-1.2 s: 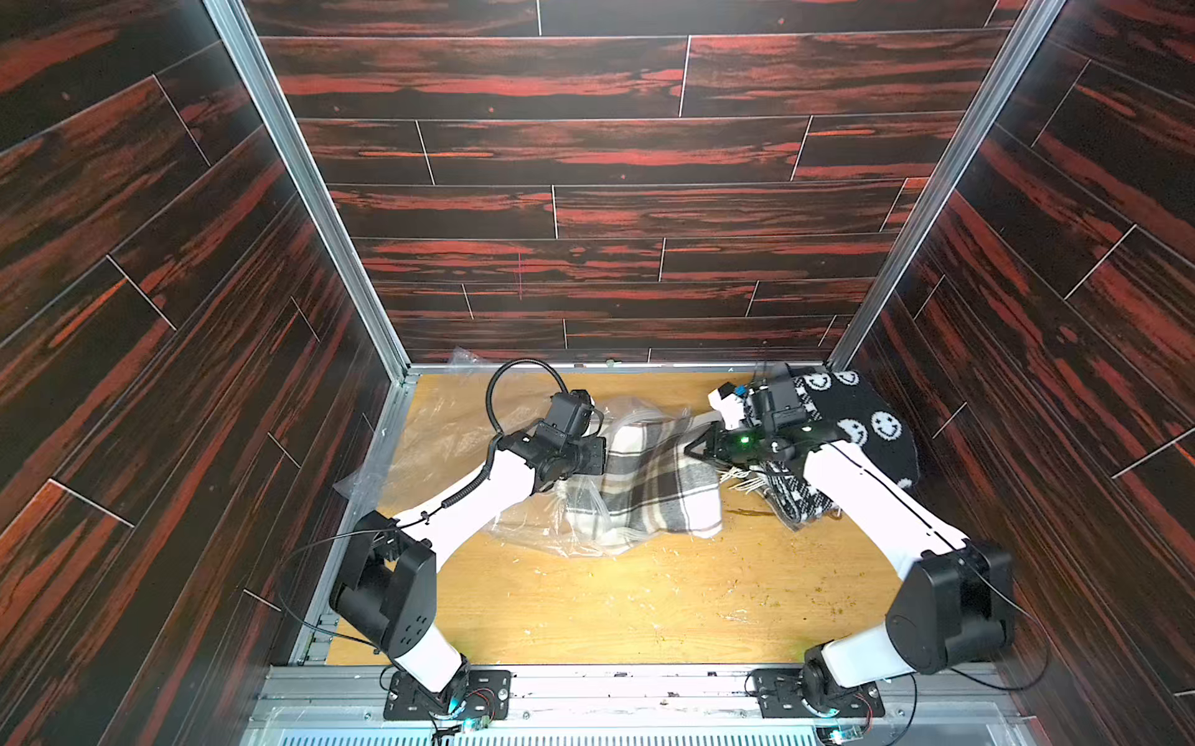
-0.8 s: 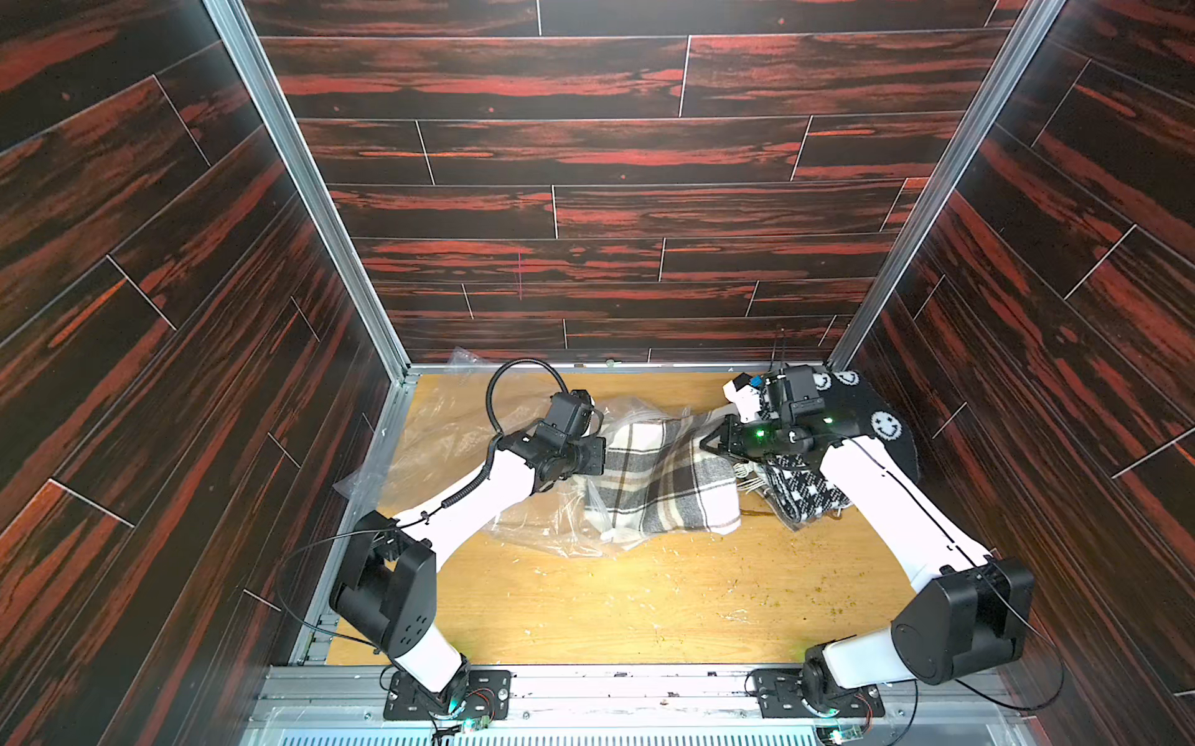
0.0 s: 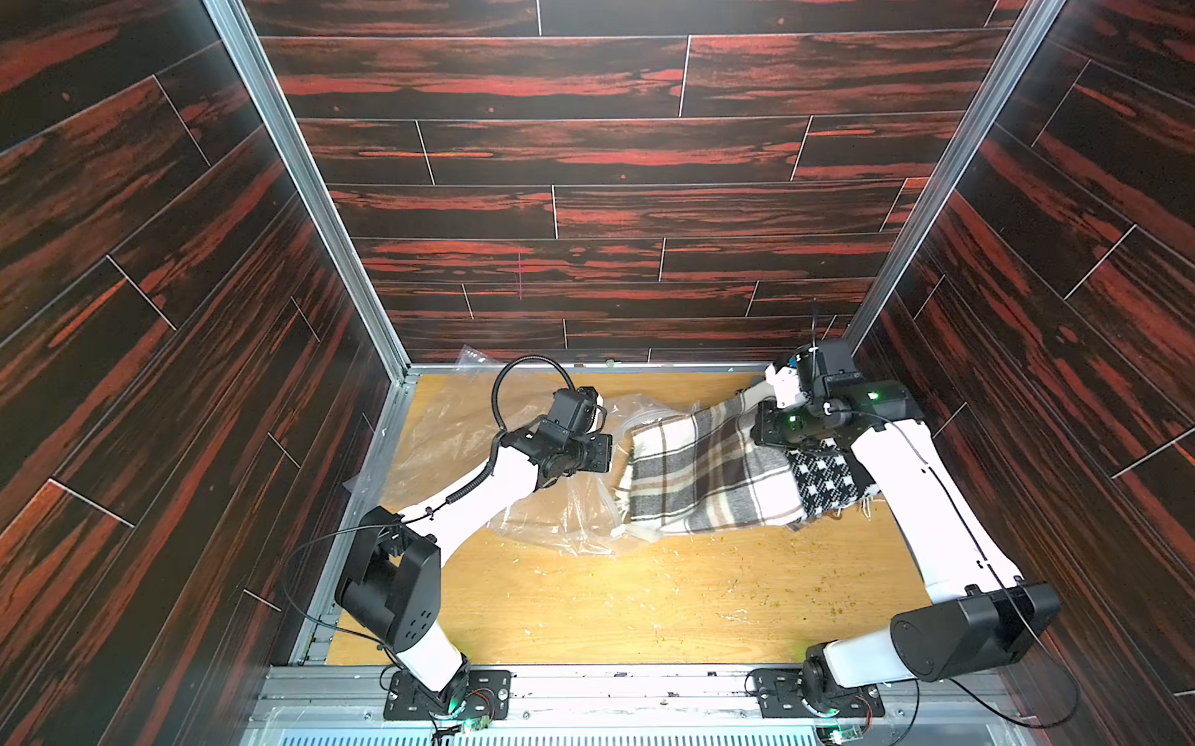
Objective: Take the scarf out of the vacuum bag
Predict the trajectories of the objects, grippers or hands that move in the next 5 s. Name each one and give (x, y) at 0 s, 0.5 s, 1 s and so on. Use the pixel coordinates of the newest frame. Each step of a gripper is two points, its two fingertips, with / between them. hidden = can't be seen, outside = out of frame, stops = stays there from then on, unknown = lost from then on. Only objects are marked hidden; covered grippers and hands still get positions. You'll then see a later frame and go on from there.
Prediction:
plaid scarf: (715, 468) (753, 458) (776, 440) (794, 416) (801, 418) (804, 431) (809, 433) stops
robot's left gripper: (605, 452)/(606, 452) (608, 453)/(609, 453) (607, 453)/(608, 453) (607, 453)/(608, 453) (607, 453)/(608, 453) (608, 453)/(609, 453) (605, 456)/(606, 456) (595, 465)/(596, 465) (592, 471)/(593, 471) (596, 471)/(601, 472) (556, 443)/(601, 446)
robot's right gripper: (753, 434)/(756, 434) (782, 411)/(785, 411) (806, 395)/(809, 396) (819, 363)/(822, 363) (849, 367)/(853, 367) (877, 389)/(880, 390) (889, 397)/(892, 399) (883, 414)/(894, 421) (859, 375)/(900, 403) (809, 391)/(847, 413) (746, 363)/(790, 376)

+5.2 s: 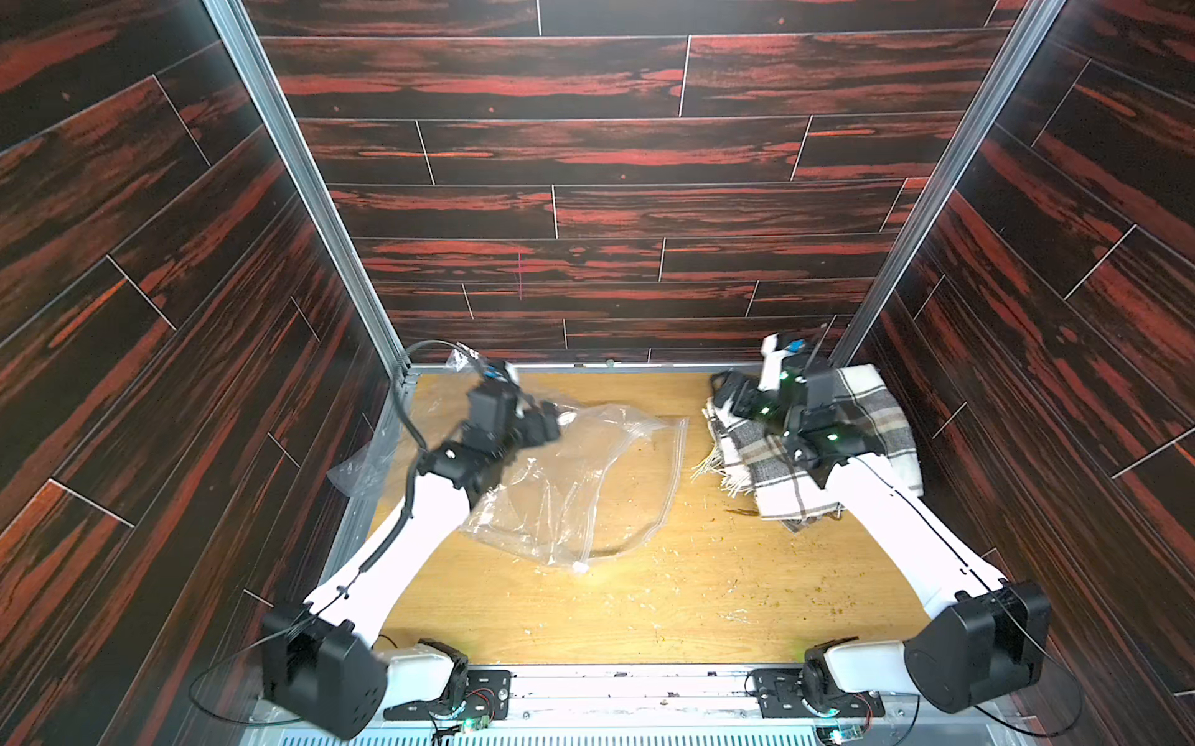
robot's left gripper: (511, 419)/(557, 411) (446, 445)/(478, 419) (459, 470)/(484, 441) (459, 468)/(483, 440) (458, 469)/(482, 441) (457, 469)/(480, 439) (456, 469)/(478, 440) (452, 471)/(477, 440) (380, 465)/(422, 433) (403, 494)/(447, 471) (425, 493)/(469, 478)
robot's right gripper: (712, 378)/(754, 389) (624, 445)/(659, 456) (606, 442)/(636, 454) (606, 454)/(620, 460) (602, 454)/(612, 459) (614, 465)/(615, 465) (633, 533)/(634, 534) (619, 508)/(649, 508) (725, 429)/(776, 425) (796, 466)/(846, 477) (779, 466)/(825, 472)

